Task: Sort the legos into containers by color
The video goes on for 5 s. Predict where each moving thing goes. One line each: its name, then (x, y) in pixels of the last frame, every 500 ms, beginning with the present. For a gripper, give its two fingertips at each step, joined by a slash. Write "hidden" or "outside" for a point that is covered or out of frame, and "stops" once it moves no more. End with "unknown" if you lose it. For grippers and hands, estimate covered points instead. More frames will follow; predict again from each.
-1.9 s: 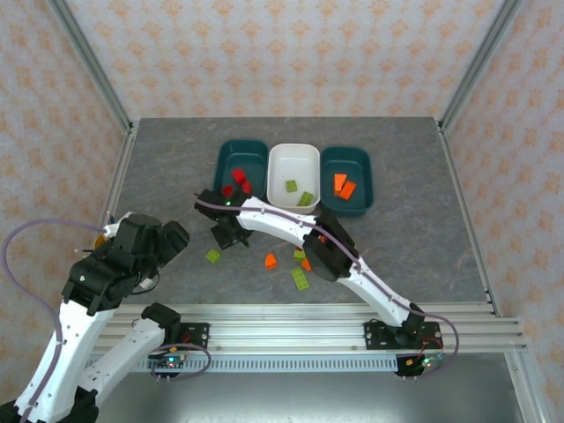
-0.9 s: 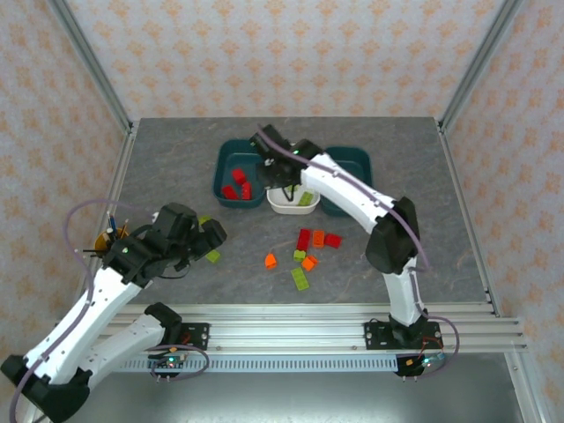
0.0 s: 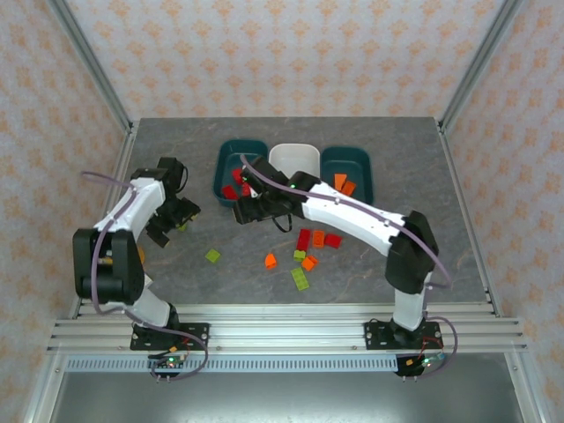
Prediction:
small green lego brick: (182, 226) (181, 225) (183, 223) (184, 220) (185, 219) hidden hidden (281, 201) hidden (280, 201) (280, 201)
robot's left gripper: (168, 242)/(190, 221) (175, 233)/(193, 215) (178, 227)/(187, 218) (179, 225)/(189, 216) (181, 223)/(188, 217) (225, 182)/(233, 177) (280, 189)/(289, 187) (274, 197)/(291, 194) (230, 179)/(256, 167) (180, 257)/(203, 241) (179, 264)/(201, 248)
robot's right gripper: (241, 214)/(259, 208) (251, 215)/(270, 210) (254, 214)/(273, 209) (254, 214)/(273, 210) (256, 214)/(275, 209) (302, 188)/(321, 189) (328, 182)/(348, 189) (328, 194)/(347, 201) (278, 254)/(300, 248) (263, 266)/(281, 260) (265, 267)/(278, 263)

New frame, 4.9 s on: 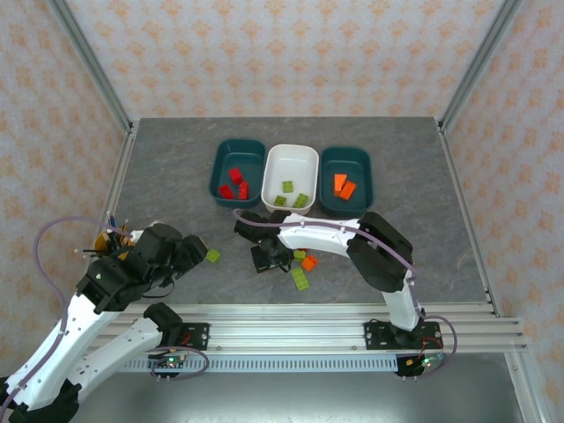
robot's left gripper: (179, 264)/(201, 248) (181, 268)/(203, 252) (201, 257)/(222, 242) (251, 216)/(273, 205) (263, 218)/(285, 209) (267, 220)/(289, 213) (292, 237)/(311, 239) (293, 246)/(311, 250) (295, 243)/(308, 247) (291, 240)/(304, 245) (294, 238)/(302, 242)
robot's right gripper: (264, 267)/(278, 263) (267, 267)/(276, 264) (276, 237)/(285, 236) (346, 193)/(355, 195) (348, 201)/(359, 203) (341, 185)/(358, 189) (343, 226)/(360, 232) (347, 242)/(363, 249) stops

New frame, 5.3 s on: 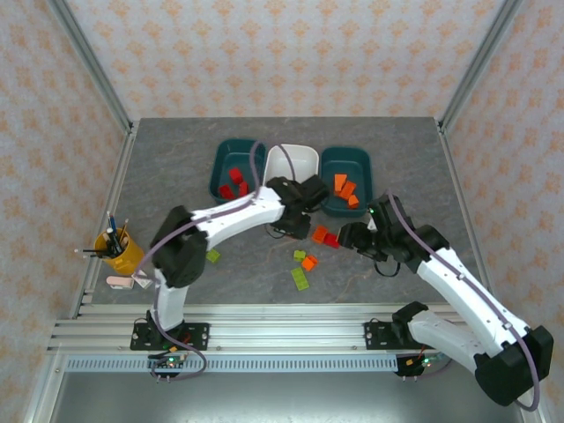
robot's left gripper: (287, 229)/(296, 232) (247, 173)/(256, 171) (242, 174)/(250, 172) (239, 174)/(254, 170) (199, 190)/(223, 176) (145, 263)/(167, 241) (141, 270)/(163, 248) (142, 270)/(164, 249) (172, 263)/(192, 242) (223, 232)/(245, 217) (239, 227)/(262, 215)
robot's right gripper: (342, 238)/(358, 245) (291, 213)/(308, 216) (283, 206)/(300, 209) (285, 211)/(303, 213) (250, 248)/(270, 241) (206, 270)/(227, 255) (209, 263)/(221, 253) (214, 260)/(221, 254) (239, 219)/(247, 216) (288, 170)/(296, 172) (284, 170)/(298, 175)

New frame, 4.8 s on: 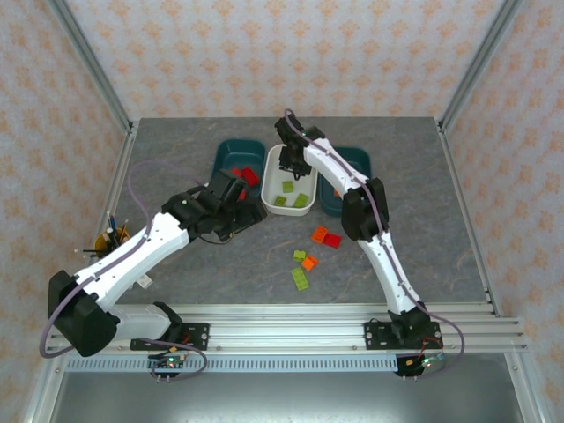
small green lego brick: (299, 256) (299, 256) (299, 256) (299, 256) (299, 256) (299, 256) (298, 256) (295, 256) (292, 235) hidden hidden
robot's left gripper: (238, 227)/(260, 215) (243, 227)/(266, 217) (282, 227)/(304, 230) (298, 236)/(320, 247) (302, 236)/(322, 248) (287, 248)/(312, 254) (289, 249)/(307, 250) (288, 255)/(301, 256) (286, 243)/(296, 243) (274, 172)/(284, 171) (274, 178)/(283, 178)
robot's right gripper: (287, 168)/(297, 171) (286, 160)/(302, 165) (329, 198)/(348, 204) (359, 244)/(380, 253) (366, 247)/(387, 258) (359, 245)/(379, 256) (357, 244)/(377, 255) (355, 243)/(374, 254) (350, 241)/(369, 251) (319, 210)/(335, 221) (317, 208)/(333, 219)

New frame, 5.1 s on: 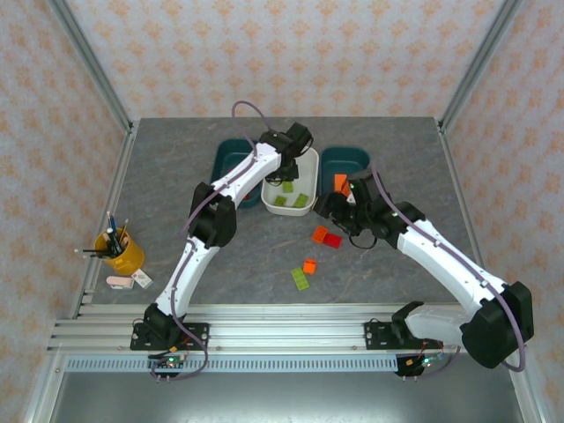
rectangular orange lego brick: (319, 234) (319, 234) hidden hidden (317, 234) (319, 222) hidden (356, 172) stops
robot's left gripper: (273, 178)/(282, 177) (269, 181)/(285, 179) (269, 154)/(292, 148) (224, 226)/(249, 218) (225, 231)/(249, 223) (232, 232)/(256, 225) (261, 228)/(285, 223) (276, 226)/(300, 223) (296, 225)/(320, 225) (313, 237)/(336, 228) (329, 244)/(346, 227)
robot's right gripper: (317, 208)/(333, 219) (321, 218)/(338, 229) (313, 230)/(331, 240) (306, 242)/(324, 253) (311, 232)/(324, 240) (312, 230)/(319, 233) (352, 175)/(359, 178) (351, 165)/(358, 167) (348, 162)/(363, 166) (368, 187)/(387, 195) (379, 219)/(398, 228)

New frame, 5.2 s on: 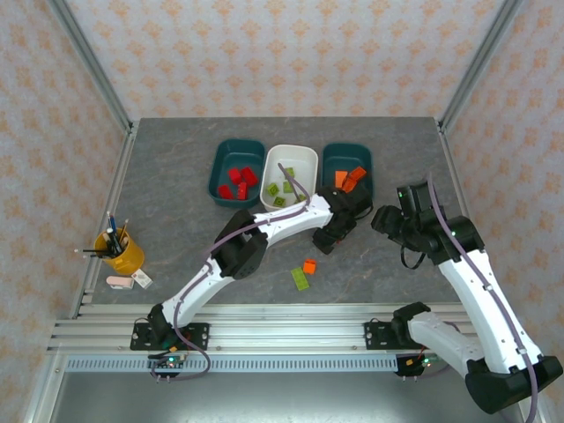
short red lego brick: (335, 234) hidden hidden hidden hidden hidden hidden hidden hidden (241, 163) (241, 163)
robot's left gripper: (327, 247)/(342, 231) (327, 244)/(336, 234) (324, 243)/(331, 237) (293, 205)/(302, 200) (234, 161)/(241, 156) (236, 161)/(243, 157) (232, 163)/(247, 154) (233, 168)/(255, 155) (216, 231)/(239, 219) (221, 237)/(244, 226) (229, 238)/(252, 229)
robot's right gripper: (380, 220)/(399, 230) (381, 223)/(399, 233) (379, 223)/(398, 234) (352, 219)/(369, 227) (302, 215)/(319, 220) (297, 211)/(313, 217) (298, 231)/(316, 233) (295, 281)/(314, 275) (297, 275)/(319, 272) (300, 262)/(319, 267) (304, 264)/(314, 267)

